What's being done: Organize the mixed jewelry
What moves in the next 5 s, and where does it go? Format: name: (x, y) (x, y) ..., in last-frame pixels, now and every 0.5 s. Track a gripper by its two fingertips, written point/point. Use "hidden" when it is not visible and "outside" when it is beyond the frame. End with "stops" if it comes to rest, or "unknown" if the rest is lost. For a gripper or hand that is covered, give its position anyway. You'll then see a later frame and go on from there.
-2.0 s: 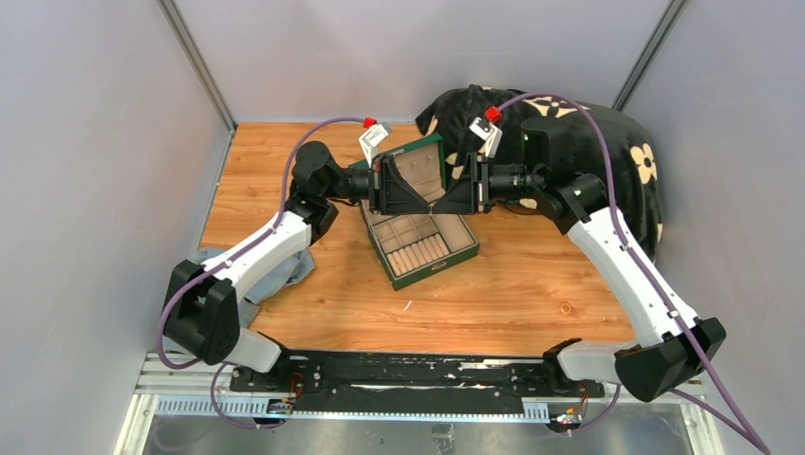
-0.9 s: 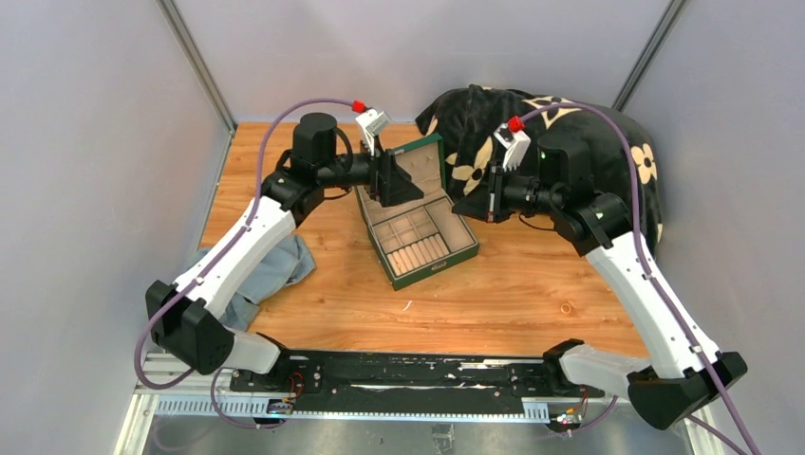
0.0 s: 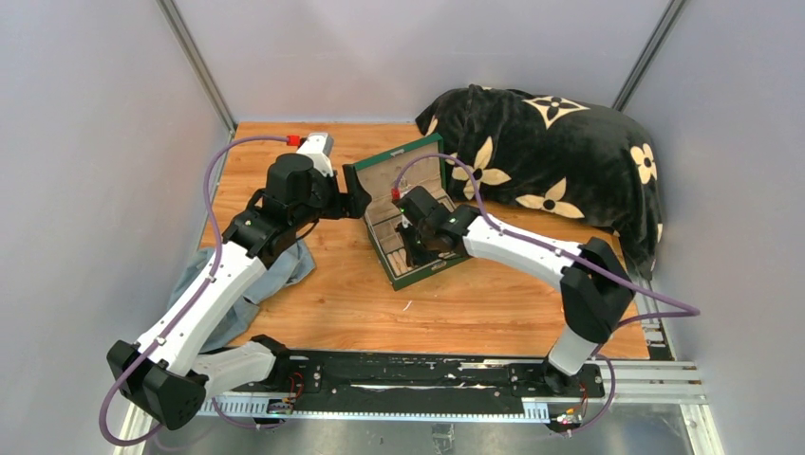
robot's left gripper: (337, 194)/(369, 195) (332, 197)/(365, 199) (330, 197)/(363, 199) (331, 198)/(364, 200) (331, 198)/(364, 200) (331, 198)/(364, 200) (331, 199)/(364, 201) (330, 198)/(363, 201) (331, 199)/(364, 201) (331, 199)/(364, 201) (368, 205)/(400, 217)
robot's right gripper: (410, 262)/(410, 262) (409, 254)/(409, 254) (408, 255)/(408, 255) (408, 255)/(413, 253) (406, 253)/(418, 249) (410, 249)/(411, 248) (409, 250)/(409, 250) (410, 253)/(410, 253) (411, 251)/(411, 251) (412, 254)/(412, 254) (475, 229)/(478, 229)

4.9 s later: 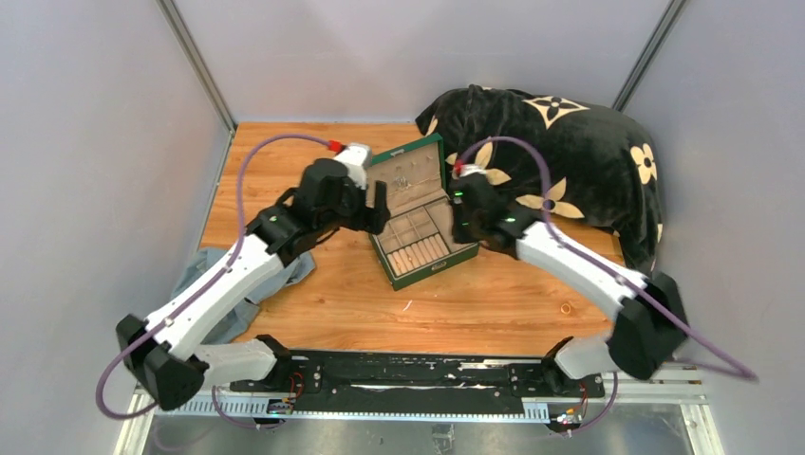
gold ring: (566, 308) (566, 308) (566, 308) (566, 308) (566, 308) (566, 308) (561, 307) (548, 309) stops
robot's left gripper: (356, 203)/(389, 213) (428, 257)/(453, 282) (414, 248)/(439, 275) (405, 248)/(430, 274) stops
robot's right gripper: (452, 231)/(454, 231) (544, 276)/(555, 282) (560, 287)/(570, 296) (562, 298)/(571, 306) (562, 297)/(569, 303) (562, 300)/(568, 306) (558, 303)/(562, 306) (545, 302)/(550, 308) (541, 304)/(547, 311) (546, 306)/(553, 312) (546, 308)/(550, 311)

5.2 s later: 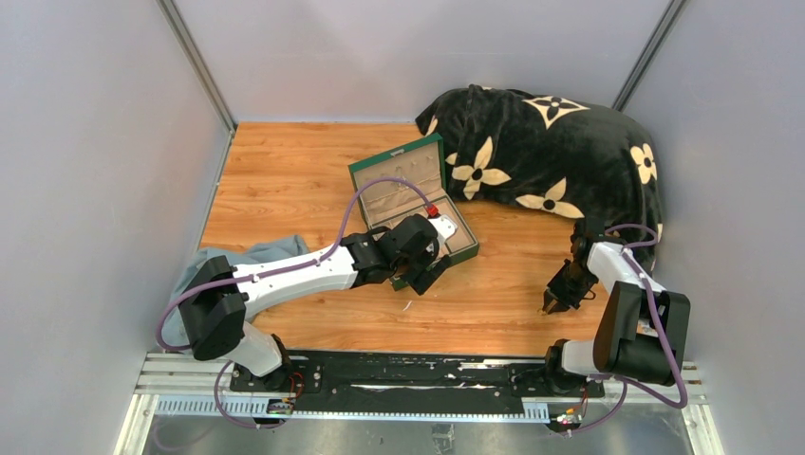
gold ring: (542, 310) (542, 310) (541, 310) (540, 310) hidden hidden (467, 255) stops
robot's left gripper: (405, 252)/(430, 277) (407, 249)/(431, 275) (406, 249)/(430, 275) (403, 249)/(428, 274) (405, 237)/(431, 264) (431, 213)/(460, 224) (453, 235)/(470, 237) (460, 245)/(470, 246) (468, 247)/(469, 247) stops
robot's right gripper: (546, 308)/(550, 311) (544, 308)/(548, 311) (542, 306)/(546, 310) (538, 310)/(543, 313) (538, 299)/(538, 299) (501, 245)/(501, 245) (472, 251)/(472, 251) stops

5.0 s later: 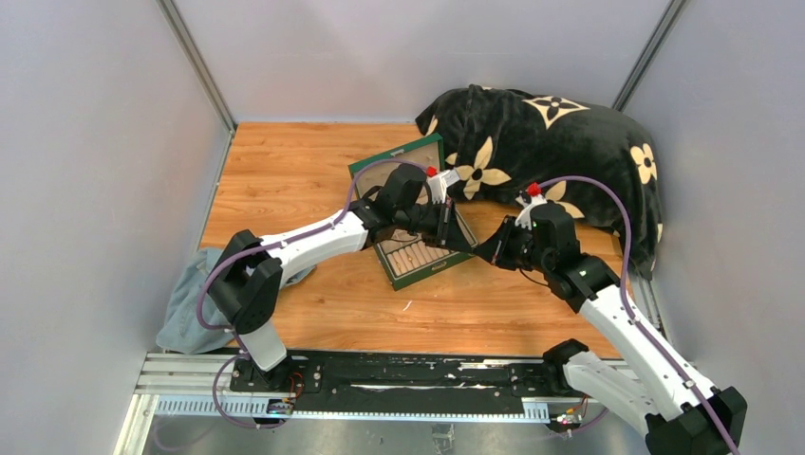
gold ring: (472, 254) (473, 218) (474, 198) (474, 195) (476, 194) (475, 193) (478, 193) (476, 200) (472, 207) hidden hidden
robot's left gripper: (471, 250)/(472, 250) (467, 222)/(468, 222) (475, 194)/(476, 194) (476, 193)/(476, 193) (473, 191)/(473, 191) (472, 190)/(473, 190) (465, 193)/(469, 187) (428, 177)/(438, 171) (352, 156)/(375, 150) (321, 178)/(343, 167) (321, 179)/(343, 168)
robot's right gripper: (475, 250)/(476, 250) (479, 207)/(492, 212) (473, 191)/(477, 194) (474, 192)/(476, 193) (481, 191)/(482, 192) (478, 189)/(479, 189) (482, 188)/(482, 188) (491, 192)/(491, 192) (462, 223)/(462, 223) (447, 246)/(447, 246) (443, 245)/(443, 245)

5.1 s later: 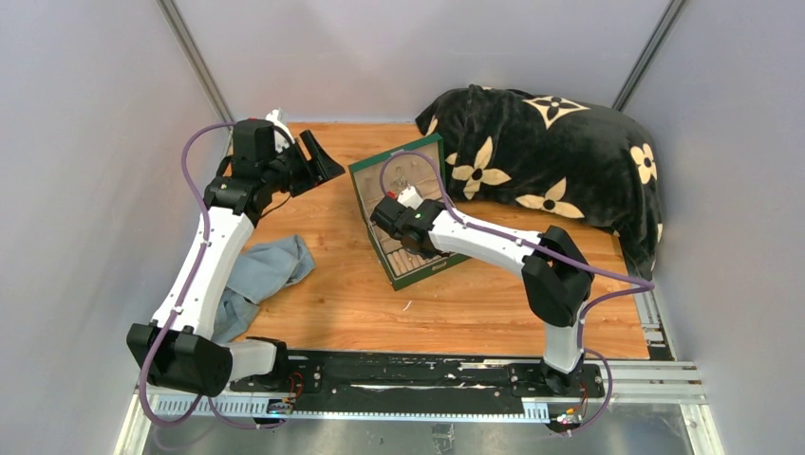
robot's left gripper: (321, 180)/(343, 168) (324, 180)/(345, 170) (402, 207)/(415, 208) (424, 213)/(431, 212) (431, 214)/(434, 214) stops
robot's right gripper: (443, 245)/(443, 245) (444, 245)/(444, 245) (456, 213)/(456, 213) (440, 212)/(440, 212) (438, 211)/(438, 211) (438, 211)/(438, 211) (445, 198)/(454, 196) (441, 209)/(442, 208) (435, 219)/(437, 219) stops

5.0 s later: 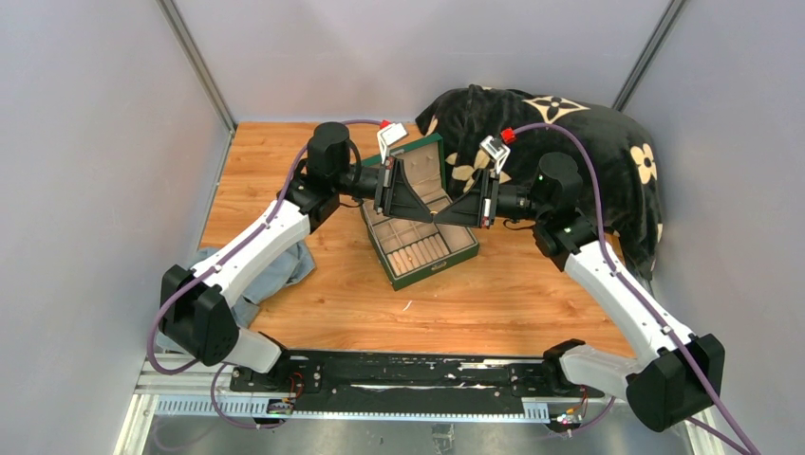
robot's left gripper: (433, 218)/(433, 219) (423, 208)/(425, 210) (379, 172)/(395, 175) (333, 170)/(357, 170) (331, 179)/(356, 179) (333, 182)/(357, 182) (336, 184)/(360, 184) (339, 185)/(363, 185) stops
robot's right gripper: (433, 218)/(433, 218) (436, 218)/(437, 218) (416, 229)/(419, 228) (432, 254)/(435, 253) (430, 254)/(433, 253) (429, 254)/(434, 252) (423, 250)/(436, 245) (431, 243)/(431, 243) (431, 249)/(431, 249) stops

